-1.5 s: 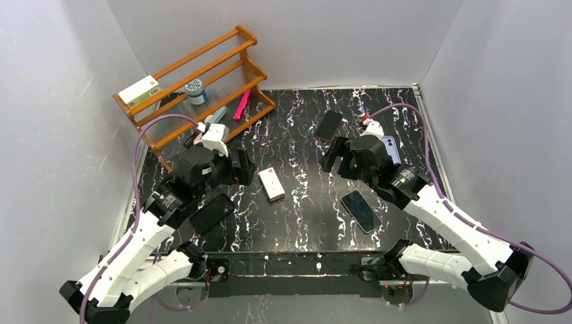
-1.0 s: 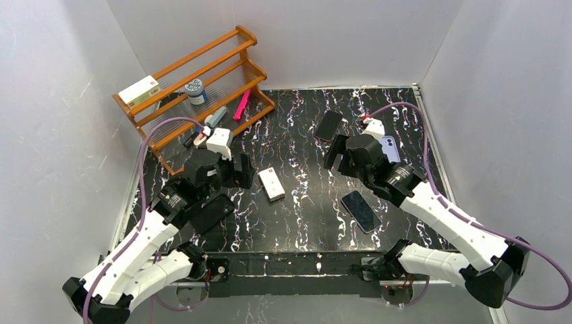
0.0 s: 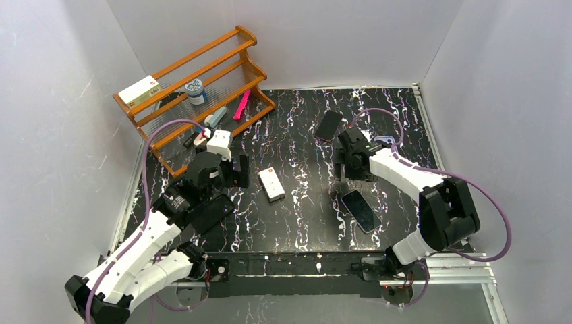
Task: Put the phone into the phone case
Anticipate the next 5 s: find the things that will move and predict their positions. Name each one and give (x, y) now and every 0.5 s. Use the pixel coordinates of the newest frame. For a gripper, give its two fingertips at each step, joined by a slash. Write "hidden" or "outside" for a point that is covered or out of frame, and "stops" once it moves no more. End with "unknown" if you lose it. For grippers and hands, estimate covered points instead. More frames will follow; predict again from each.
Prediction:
lavender phone case: (391, 151) (390, 153) (390, 155) (387, 158) (350, 156) (318, 199) (314, 202) stops
robot's right gripper: (342, 179)/(366, 180) (372, 160)/(381, 162) (377, 159)/(384, 161) (376, 160)/(376, 160) (336, 160)/(336, 160) (308, 204)/(308, 204) (313, 197)/(338, 200) (334, 193)/(358, 188) (338, 201)/(361, 195) (341, 202)/(363, 195) (336, 191)/(354, 186)

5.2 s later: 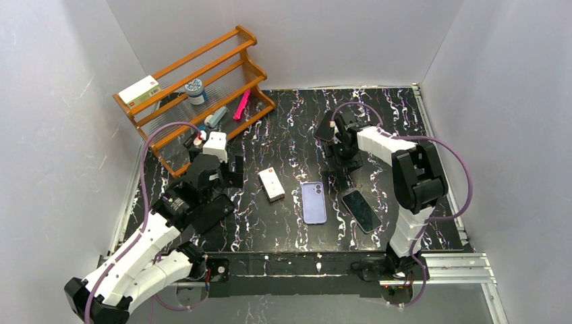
black phone with silver edge: (361, 211) (361, 211) (361, 211) (361, 211) (351, 188) (353, 181) (351, 182) (345, 183) (319, 192) (308, 199) (308, 202)
robot's left gripper: (211, 163)/(240, 167) (210, 163)/(240, 167) (210, 163)/(239, 166) (209, 163)/(239, 166) (208, 162)/(238, 166) (209, 163)/(239, 167) (214, 165)/(242, 169) (239, 178)/(261, 180) (255, 183)/(272, 182) (254, 186)/(271, 184) (251, 187)/(268, 185)
robot's right gripper: (330, 175)/(348, 172) (336, 185)/(357, 182) (342, 200)/(364, 196) (344, 201)/(362, 196) (336, 179)/(354, 176) (339, 175)/(361, 173) (343, 182)/(362, 180) (336, 183)/(355, 182) (310, 189)/(328, 193) (297, 195)/(315, 199) (299, 199)/(317, 203)

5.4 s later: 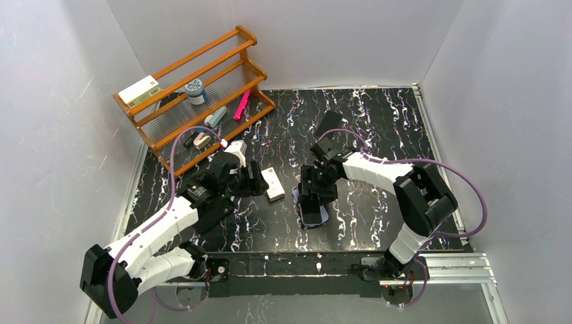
robot's left gripper: (250, 186)/(267, 185) (249, 187)/(266, 185) (248, 187)/(266, 185) (248, 185)/(266, 184) (257, 190)/(273, 189) (279, 200)/(291, 200) (286, 206)/(296, 205) (288, 211)/(298, 210) (291, 210)/(300, 210) (300, 209)/(307, 209) (304, 212)/(313, 212)
robot's right gripper: (300, 201)/(318, 204) (296, 197)/(313, 197) (298, 203)/(314, 200) (299, 205)/(316, 201) (299, 200)/(317, 197) (314, 202)/(325, 202) (318, 211)/(323, 211) (319, 221)/(324, 222) (315, 205)/(321, 207) (316, 214)/(323, 216) (319, 212)/(326, 215)

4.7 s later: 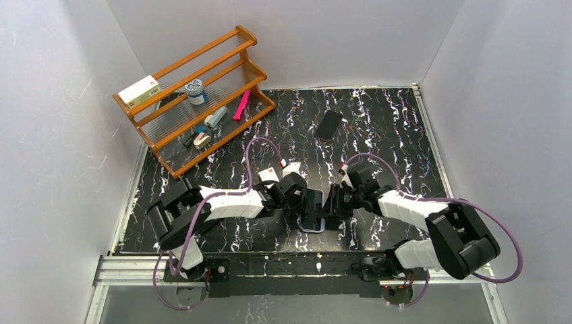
robot's left gripper: (303, 207)/(310, 207) (303, 215)/(312, 215) (305, 220)/(312, 220) (308, 225)/(313, 225) (306, 225)/(315, 224) (309, 225)/(313, 224) (309, 224)/(313, 224) (313, 227)/(314, 227) (308, 224)/(315, 223) (301, 210)/(309, 208) (305, 214)/(308, 213)
robot's right gripper: (318, 216)/(324, 218) (322, 211)/(328, 215) (324, 217)/(331, 220) (324, 219)/(329, 222) (324, 219)/(329, 222) (327, 220)/(332, 223) (332, 216)/(338, 218) (330, 223)/(334, 226) (326, 220)/(334, 224) (320, 208)/(332, 212) (316, 210)/(328, 215)

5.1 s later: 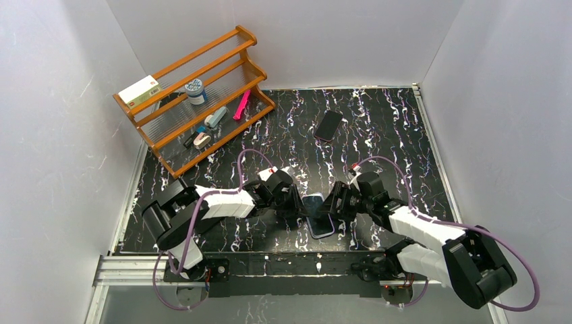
lavender phone case: (318, 216) (316, 215) (316, 214) (313, 201) (311, 188) (312, 188) (313, 185) (313, 176) (312, 174) (311, 177) (309, 186)
black phone with silver edge: (318, 216) (316, 214) (316, 214) (313, 201) (311, 188) (312, 188) (313, 185) (313, 176) (312, 174) (311, 177) (309, 186)
robot's left gripper: (306, 214)/(308, 214) (305, 218)/(307, 218) (306, 219)/(309, 218) (292, 190)/(312, 184) (287, 179)/(305, 174) (306, 174)/(307, 172) (301, 177)/(306, 174) (299, 186)/(306, 180) (301, 190)/(306, 185) (301, 192)/(302, 191) (288, 181)/(299, 176)
robot's right gripper: (316, 209)/(328, 215) (315, 206)/(323, 212) (319, 215)/(320, 216) (314, 203)/(315, 203) (315, 188)/(315, 189) (317, 191)/(317, 192) (316, 193)/(316, 193) (318, 178)/(318, 178) (317, 176)/(317, 176) (315, 180)/(315, 180) (312, 192)/(312, 192)

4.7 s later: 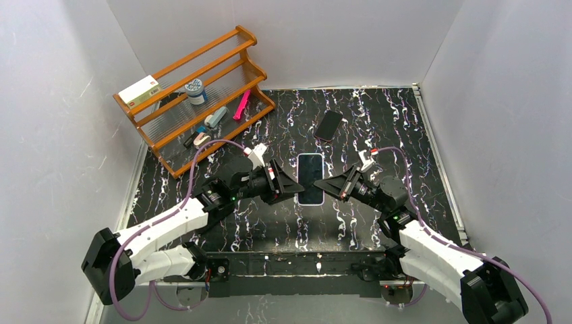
lavender phone case: (310, 179) (307, 193) (307, 194) (307, 193) (311, 190) (314, 189) stops
black phone with silver edge: (310, 179) (307, 193) (307, 194) (307, 193) (311, 190) (314, 189) stops
robot's left gripper: (294, 194)/(303, 188) (288, 175)/(300, 171) (295, 171)/(296, 170) (274, 175)/(294, 173) (240, 173)/(267, 177) (225, 182)/(253, 188) (223, 181)/(251, 187) (220, 179)/(249, 184) stops
robot's right gripper: (314, 183)/(315, 183) (312, 195)/(312, 195) (312, 197)/(312, 197) (312, 195)/(312, 196) (314, 192)/(315, 192) (316, 188)/(319, 190) (317, 177)/(328, 183) (319, 142)/(338, 153) (323, 128)/(341, 138) (322, 123)/(341, 132) (323, 122)/(341, 129)

